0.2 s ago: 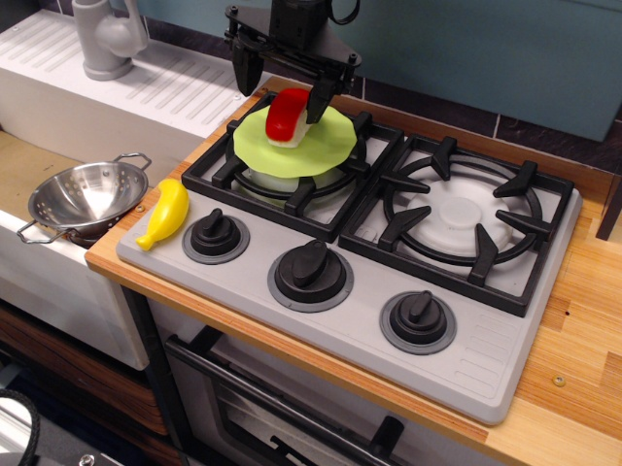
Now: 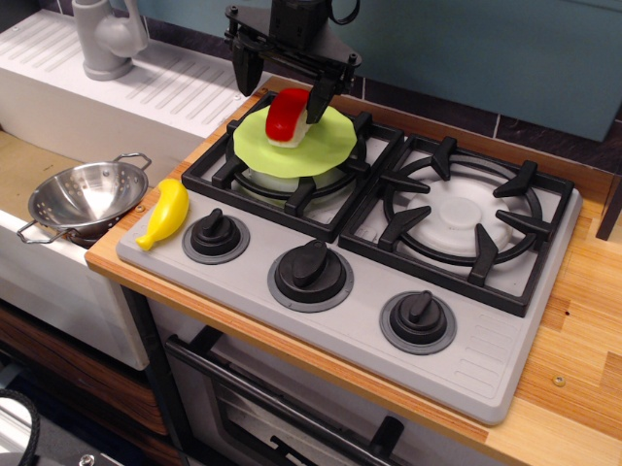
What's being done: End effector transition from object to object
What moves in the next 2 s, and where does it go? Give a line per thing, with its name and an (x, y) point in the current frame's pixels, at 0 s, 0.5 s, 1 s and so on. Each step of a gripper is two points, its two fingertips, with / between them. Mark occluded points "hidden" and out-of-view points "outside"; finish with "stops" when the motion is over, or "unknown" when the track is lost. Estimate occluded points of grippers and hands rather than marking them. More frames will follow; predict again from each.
black two-finger gripper: (247, 95)/(312, 122) (238, 115)/(303, 143) (239, 118)/(306, 148) (200, 129)/(265, 161) (177, 136)/(241, 169)

